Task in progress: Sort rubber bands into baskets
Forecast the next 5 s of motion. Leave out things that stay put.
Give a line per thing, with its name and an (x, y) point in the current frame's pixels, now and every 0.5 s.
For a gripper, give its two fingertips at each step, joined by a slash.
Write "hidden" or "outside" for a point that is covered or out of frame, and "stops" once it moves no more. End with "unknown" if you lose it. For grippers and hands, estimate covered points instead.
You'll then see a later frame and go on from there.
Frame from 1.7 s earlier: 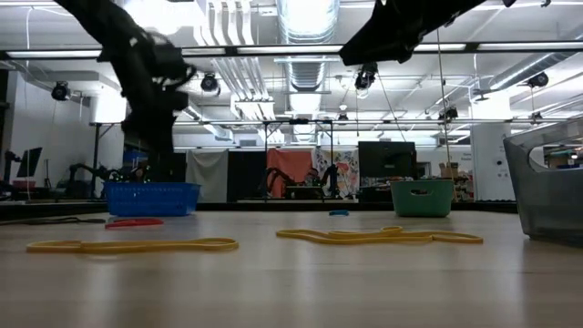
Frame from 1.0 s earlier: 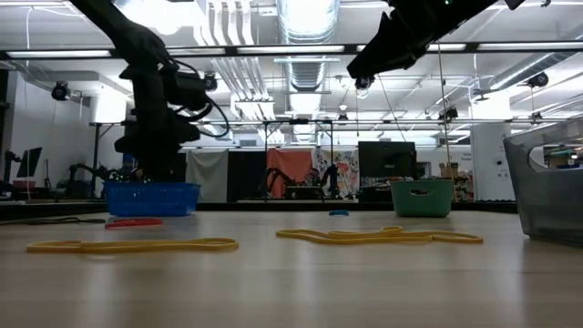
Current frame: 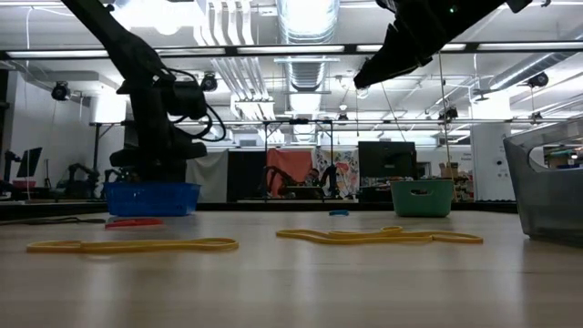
thin dark rubber band: hidden hidden hidden hidden hidden hidden (200, 142) (233, 111) (246, 103) (242, 113) (296, 121)
robot's left gripper: (161, 199)/(167, 199) (157, 202)/(170, 201) (157, 211)/(171, 211) (160, 218)/(166, 218) (171, 199)/(171, 199) (179, 160)/(179, 160) (189, 115)/(189, 115) (224, 58)/(224, 58) (249, 51)/(249, 51) (253, 53)/(253, 53) (244, 65)/(250, 57)
robot's right gripper: (355, 80)/(357, 82) (355, 81)/(357, 83) (358, 85)/(359, 86) (359, 86)/(359, 87) (358, 86)/(359, 87) (356, 83)/(357, 84) (326, 65)/(330, 69) (279, 61)/(291, 67) (242, 74)/(259, 79) (252, 79)/(253, 79) (306, 89)/(306, 89)

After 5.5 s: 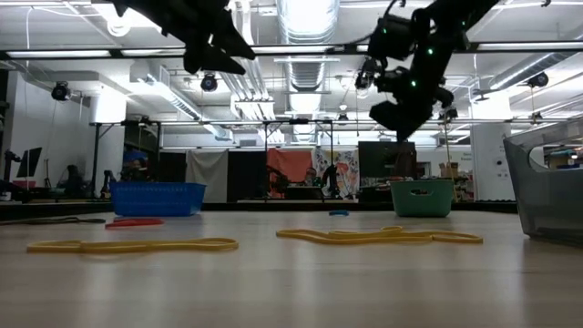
yellow rubber band: (133, 245) (133, 245) (133, 245) (133, 245) (133, 245) (133, 245) (135, 241) (193, 144) (174, 151) (155, 158) (153, 170)
robot's left gripper: (244, 72)/(253, 59) (247, 83)/(256, 72) (210, 94)/(204, 77) (162, 139)/(138, 119) (145, 210)/(112, 203) (134, 273)/(117, 283) (136, 236)/(136, 236) (201, 80)/(201, 80) (175, 94)/(175, 95) (156, 133)/(156, 133) (166, 146)/(167, 147)
robot's right gripper: (401, 138)/(401, 138) (390, 139)/(402, 137) (354, 60)/(358, 71) (365, 45)/(364, 58) (378, 75)/(375, 85) (377, 74)/(374, 84) (377, 74)/(374, 84) (376, 73)/(373, 83) (374, 71)/(371, 81) stops

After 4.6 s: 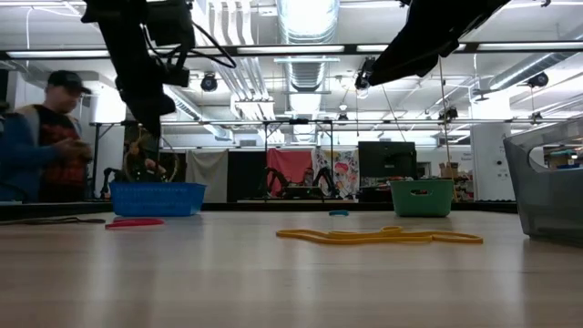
yellow rubber band: (151, 159) (153, 173) hidden hidden hidden hidden hidden hidden hidden hidden hidden
blue rubber band: (339, 213) (339, 213) (339, 213) (339, 213) (339, 213) (339, 213) (339, 213) (339, 213) (339, 213) (332, 201) (308, 133)
robot's left gripper: (157, 136)/(157, 136) (166, 148)/(167, 150) (174, 144)/(177, 148) (156, 138)/(153, 137) (148, 137)/(149, 134) (171, 126)/(174, 125) (174, 121)/(177, 122) (174, 76)/(179, 76) (172, 90)/(177, 91) (186, 88)/(192, 88) (219, 77)/(221, 73)
robot's right gripper: (372, 69)/(370, 79) (372, 69)/(370, 80) (369, 65)/(368, 78) (368, 70)/(370, 82) (376, 87)/(378, 97) (352, 91)/(364, 100) (334, 146)/(347, 144) (324, 188)/(337, 186) (328, 219)/(339, 215) (331, 214)/(331, 214) (301, 111)/(301, 111)

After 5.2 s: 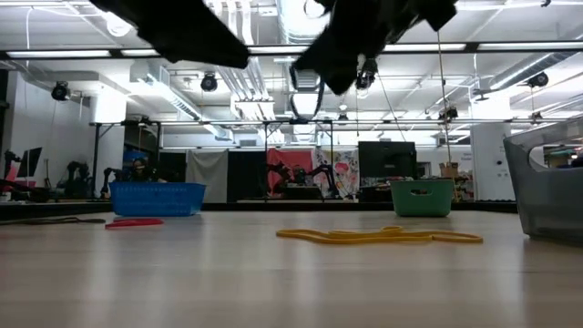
blue rubber band: (306, 93) (288, 79) (277, 72) (270, 71) (180, 89) hidden hidden hidden hidden hidden hidden
robot's left gripper: (246, 63)/(248, 56) (274, 69)/(276, 59) (274, 77)/(280, 70) (268, 79)/(268, 79) (217, 75)/(217, 75) outside outside outside (122, 73)/(113, 53) (171, 53)/(168, 45) (175, 47)/(168, 50)
robot's right gripper: (297, 64)/(297, 64) (286, 53)/(286, 54) (286, 42)/(286, 42) (282, 48)/(281, 50) (298, 56)/(288, 79) (301, 64)/(291, 88) (302, 66)/(292, 89) (313, 85)/(303, 108) (317, 93)/(308, 116) (340, 131)/(331, 143) (382, 146)/(373, 157)

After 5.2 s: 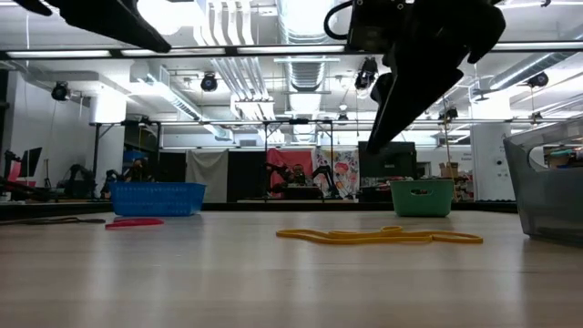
yellow rubber band: (406, 235) (406, 235) (404, 231) (373, 198) (283, 124) (253, 95) (242, 83) (238, 88) (226, 102) (179, 148) (157, 176)
robot's left gripper: (169, 49)/(163, 48) (177, 70)/(174, 65) (186, 59)/(185, 54) (189, 50)/(188, 43) (201, 33)/(199, 19) (228, 58)/(231, 39) (258, 58)/(261, 37) (258, 55)/(258, 55) (237, 61)/(237, 61) (185, 118)/(185, 118) (164, 160)/(165, 160)
robot's right gripper: (377, 141)/(370, 149) (399, 224)/(384, 219) (386, 239)/(382, 237) (347, 158)/(347, 158) (263, 62)/(263, 62) (245, 35)/(245, 35) (244, 35)/(244, 35) (248, 43)/(248, 43) (264, 42)/(269, 44) (284, 85)/(290, 87) (285, 88)/(292, 90)

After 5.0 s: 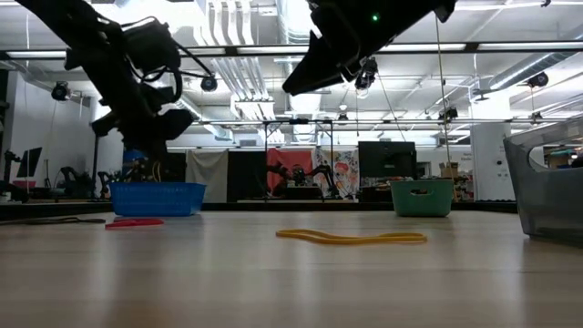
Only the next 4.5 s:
red rubber band: (134, 222) (134, 222) (134, 222) (134, 222) (134, 222) (135, 222) (135, 222) (138, 221) (161, 200) (215, 149)
robot's left gripper: (164, 160)/(165, 160) (159, 166)/(168, 167) (186, 139)/(192, 134) (165, 97)/(164, 86) (133, 185)/(140, 184) (136, 214)/(145, 217) (131, 216)/(149, 222) (141, 229)/(145, 231) (166, 199)/(166, 199) (209, 138)/(209, 138)
robot's right gripper: (285, 88)/(292, 90) (288, 92)/(294, 94) (304, 103)/(309, 105) (330, 117)/(334, 119) (333, 110)/(336, 113) (331, 108)/(334, 111) stops

